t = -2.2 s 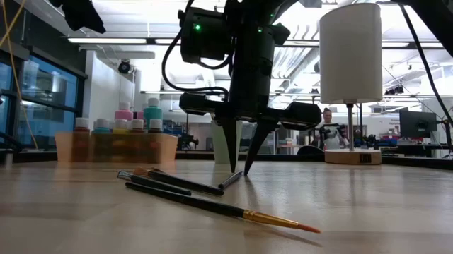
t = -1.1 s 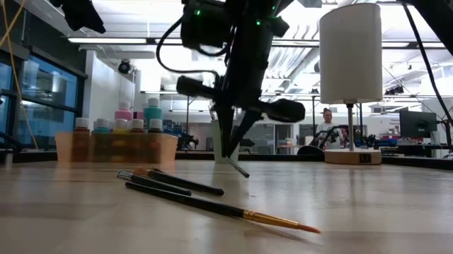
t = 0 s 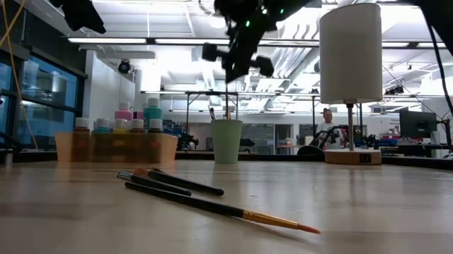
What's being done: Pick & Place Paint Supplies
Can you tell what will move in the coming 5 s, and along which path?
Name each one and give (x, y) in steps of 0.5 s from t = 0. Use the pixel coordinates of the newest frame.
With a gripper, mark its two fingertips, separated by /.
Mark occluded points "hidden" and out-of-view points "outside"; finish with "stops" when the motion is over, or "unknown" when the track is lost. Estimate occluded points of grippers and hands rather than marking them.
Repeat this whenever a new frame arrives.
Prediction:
thin gray paintbrush: (227, 100) (226, 116) (226, 133) stops
thin black paintbrush: (177, 178) (177, 178) (177, 178) (177, 178) (177, 178) (177, 178) (177, 178) (177, 178) (178, 178) (190, 135) (202, 93)
robot's left gripper: (105, 33)/(103, 26) (105, 33)/(103, 26) (114, 34)/(114, 26) (147, 67)/(141, 61) (158, 130)/(137, 131) (163, 164)/(139, 166) (161, 180)/(135, 181) (142, 182)/(136, 182) (137, 181)/(137, 181) (147, 149)/(147, 149) (166, 92)/(166, 92)
robot's right gripper: (227, 79)/(227, 80) (223, 95)/(226, 96) (246, 81)/(256, 82) (299, 49)/(307, 50) (320, 15)/(327, 19) (322, 11)/(328, 16) (322, 11)/(328, 16) (322, 11)/(328, 16) (322, 11)/(328, 16) (325, 1)/(331, 7) outside

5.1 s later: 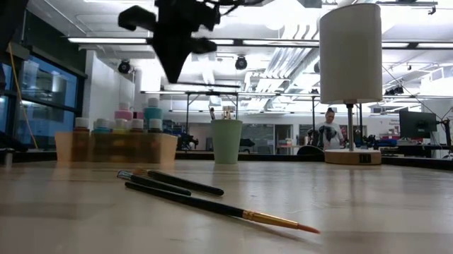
thin black paintbrush: (205, 85) (209, 86) (213, 95) (219, 115) (225, 132) stops
robot's left gripper: (170, 84)/(170, 84) (186, 75)/(186, 75) (198, 77)/(198, 77) (200, 89)/(200, 89) (211, 88)/(204, 91) (209, 55)/(208, 61) (170, 62)/(175, 63) (120, 131)/(103, 131) (145, 145)/(123, 148) (151, 169)/(128, 172) (135, 176)/(122, 177)

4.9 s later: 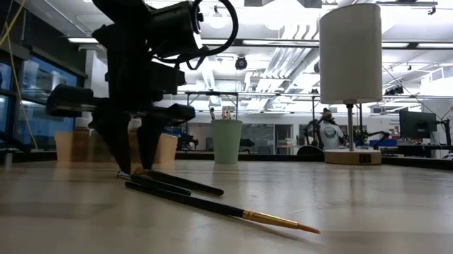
black paintbrush with wide brown bristles: (179, 181) (178, 176) (175, 142) (208, 78) (208, 86) (213, 103) (219, 122) (222, 130) stops
robot's left gripper: (142, 175)/(123, 176) (124, 177)/(123, 177) (130, 131)/(130, 131) (172, 65)/(172, 65) (188, 68)/(188, 68) (198, 72)/(198, 72) (205, 86)/(204, 86) (208, 74)/(201, 80) (167, 57)/(171, 60) (113, 86)/(124, 86) (109, 123)/(131, 112)
robot's right gripper: outside outside outside outside outside outside outside/(318, 4) outside/(319, 4) outside/(319, 5) outside/(322, 8) (316, 2)/(324, 13)

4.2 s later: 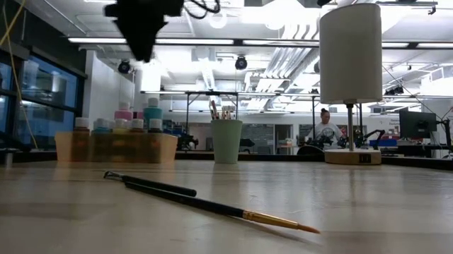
robot's left gripper: (140, 60)/(147, 61) (113, 102)/(128, 97) (101, 140)/(126, 130) (115, 157)/(141, 146) (113, 160)/(140, 151) (103, 131)/(129, 124) (98, 134)/(122, 127) (93, 135)/(109, 129) (73, 137)/(86, 131) (40, 140)/(39, 139) (43, 137)/(39, 140)
robot's right gripper: outside/(319, 5) outside/(324, 8) (319, 12)/(328, 20) (320, 18)/(326, 25) (323, 19)/(327, 25) outside/(310, 4) outside outside outside (311, 68)/(319, 93) (343, 183)/(339, 188)

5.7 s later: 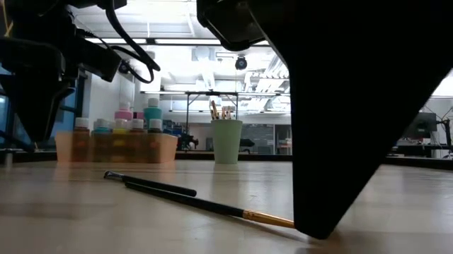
black paintbrush with gold ferrule and orange tip: (222, 209) (222, 209) (215, 211) (206, 211) (219, 214) (229, 214) stops
robot's left gripper: (44, 137)/(38, 140) (45, 137)/(40, 140) (46, 137)/(41, 140) (47, 137)/(40, 140) (46, 137)/(39, 140) (69, 139)/(55, 139) (122, 124)/(101, 123) (119, 135)/(84, 135) (137, 159)/(101, 168) (138, 199)/(95, 212) (107, 211)/(76, 218)
robot's right gripper: (310, 237)/(320, 223) outside/(293, 246) outside outside outside (337, 244)/(337, 244) outside outside stops

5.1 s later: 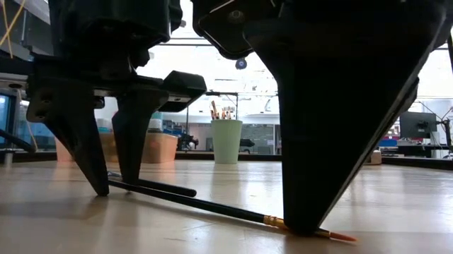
black paintbrush with gold ferrule and orange tip: (230, 212) (231, 212) (231, 214) (218, 223) hidden hidden hidden hidden hidden hidden hidden
robot's left gripper: (100, 217)/(70, 224) (76, 245)/(61, 249) (63, 253)/(62, 253) (59, 253)/(59, 253) (148, 119)/(148, 119) outside outside outside stops
robot's right gripper: outside outside (281, 243)/(283, 242) (276, 52)/(308, 92) outside outside outside outside outside outside outside

